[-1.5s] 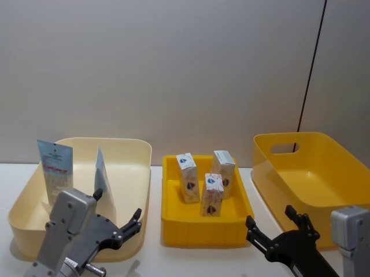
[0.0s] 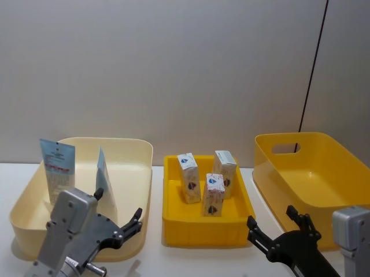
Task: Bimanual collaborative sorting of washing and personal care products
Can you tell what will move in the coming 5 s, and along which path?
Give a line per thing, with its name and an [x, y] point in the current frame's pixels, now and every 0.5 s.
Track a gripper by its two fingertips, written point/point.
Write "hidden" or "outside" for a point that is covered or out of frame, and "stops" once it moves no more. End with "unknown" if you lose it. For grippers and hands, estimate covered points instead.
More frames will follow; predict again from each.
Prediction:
light blue cleanser tube: [106, 190] [106, 190] [106, 190] [106, 190] [106, 190] [109, 189] [112, 182] [123, 168] [147, 157] [168, 153] [185, 156]
left gripper: [101, 190]/[140, 210] [94, 183]/[133, 200] [87, 177]/[125, 190] [84, 171]/[120, 181] [92, 170]/[126, 178] [100, 173]/[123, 175] [108, 166]/[120, 168] [120, 154]/[132, 155] [144, 145]/[155, 147] [165, 141]/[176, 143] [183, 143]/[193, 146]
right gripper: [250, 218]/[290, 208] [250, 218]/[290, 207] [250, 218]/[290, 207] [250, 218]/[290, 207] [250, 218]/[290, 207] [250, 218]/[290, 207] [250, 217]/[289, 206] [249, 217]/[288, 206] [249, 217]/[288, 206] [248, 215]/[287, 203] [245, 208]/[283, 197]

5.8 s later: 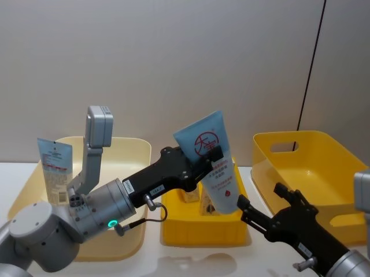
light blue cleanser tube: [212, 162] [212, 161] [213, 161] [213, 160] [217, 158] [235, 150] [254, 143] [297, 128] [338, 126] [346, 137] [345, 150]
left gripper: [212, 147]/[220, 151] [212, 147]/[221, 151] [213, 148]/[222, 152] [213, 148]/[222, 152] [213, 147]/[223, 153] [210, 142]/[227, 156] [207, 137]/[231, 160] stops
right gripper: [241, 199]/[278, 186] [225, 196]/[262, 179] [209, 193]/[246, 172] [203, 189]/[238, 171] [207, 185]/[238, 173] [226, 175]/[256, 166] [245, 166]/[273, 160] [285, 149]/[314, 147] [325, 143]/[354, 144] [331, 147]/[363, 148] [329, 153]/[365, 153]

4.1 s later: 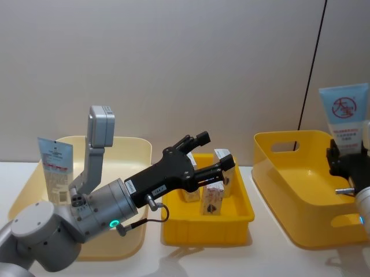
light blue cleanser tube: [346, 126] [346, 139] [345, 153] [343, 162] [341, 169] [338, 175] stops
left gripper: [207, 136]/[232, 161] [207, 136]/[232, 161] [207, 136]/[232, 161] [207, 136]/[232, 161] [207, 136]/[232, 161] [207, 136]/[232, 161] [203, 141]/[228, 164] [181, 155]/[210, 178] [159, 169]/[191, 191] [133, 179]/[169, 201] [111, 188]/[149, 208]
right gripper: [333, 143]/[362, 144] [331, 148]/[364, 149] [328, 154]/[366, 154] [326, 153]/[366, 152] [324, 146]/[365, 146] [322, 140]/[364, 139] [322, 125]/[365, 124] [300, 150]/[342, 147] [278, 175]/[319, 170] [257, 204]/[298, 195] [245, 220]/[285, 209]

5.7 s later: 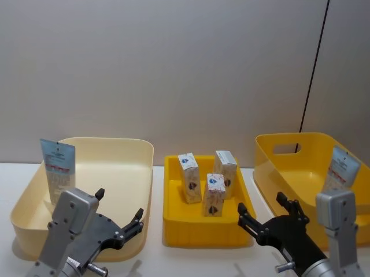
pink and white soap box: [213, 194] [213, 194] [213, 194] [213, 194] [213, 194] [213, 194] [210, 194] [210, 191] [221, 169] [256, 137] [302, 138]
right gripper: [241, 205]/[280, 194] [240, 202]/[279, 192] [230, 198]/[268, 188] [219, 190]/[257, 182] [207, 185]/[242, 178] [194, 184]/[230, 181] [191, 185]/[223, 182] [199, 183]/[222, 179] [212, 158]/[235, 155] [249, 124]/[272, 123] [298, 124]/[322, 125]

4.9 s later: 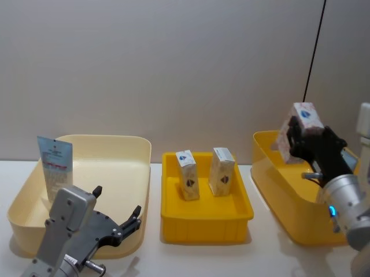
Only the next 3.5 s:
pink and white soap box: [297, 133] [321, 157] [337, 180] [328, 198] [303, 194] [297, 192] stops
right gripper: [293, 119]/[317, 120] [316, 142]/[341, 144] [334, 162]/[360, 164] [335, 167]/[363, 168] [329, 169]/[369, 171] [318, 164]/[362, 164] [305, 167]/[348, 165] [264, 203]/[305, 194]

